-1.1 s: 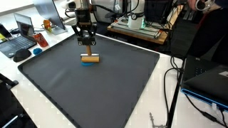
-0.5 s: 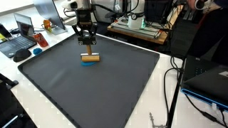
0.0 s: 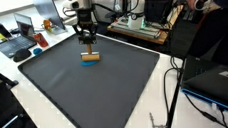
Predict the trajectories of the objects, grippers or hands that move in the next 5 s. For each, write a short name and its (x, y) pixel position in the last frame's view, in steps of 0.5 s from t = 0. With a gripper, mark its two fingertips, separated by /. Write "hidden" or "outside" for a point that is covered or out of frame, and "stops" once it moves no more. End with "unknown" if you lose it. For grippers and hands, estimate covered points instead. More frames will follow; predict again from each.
wooden hand roller: (90, 54) (90, 53) (90, 51) (90, 50) (89, 46) (85, 39) (82, 30) (88, 28) (94, 25) (100, 31) (106, 43)
gripper: (84, 41)/(91, 41) (84, 40)/(91, 40) (84, 39)/(91, 39) (84, 38)/(91, 38) (83, 34)/(89, 34) (77, 24)/(83, 23) (74, 10)/(82, 11) (80, 3)/(89, 5) outside/(103, 2) (104, 3)/(114, 9) (111, 24)/(120, 28)

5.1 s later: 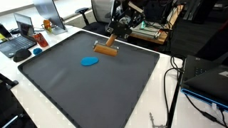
wooden hand roller: (107, 47) (111, 53) (114, 54) (100, 52) (84, 53) (77, 51) (75, 46) (69, 39) (66, 31) (72, 23) (78, 15)
gripper: (112, 28)/(121, 32) (117, 37)/(125, 40) (116, 40)/(125, 42) (94, 37)/(102, 38) (75, 38)/(80, 39) (69, 35)/(72, 36) (70, 31)/(70, 32) (66, 23)/(65, 23) (60, 12)/(59, 11) outside outside

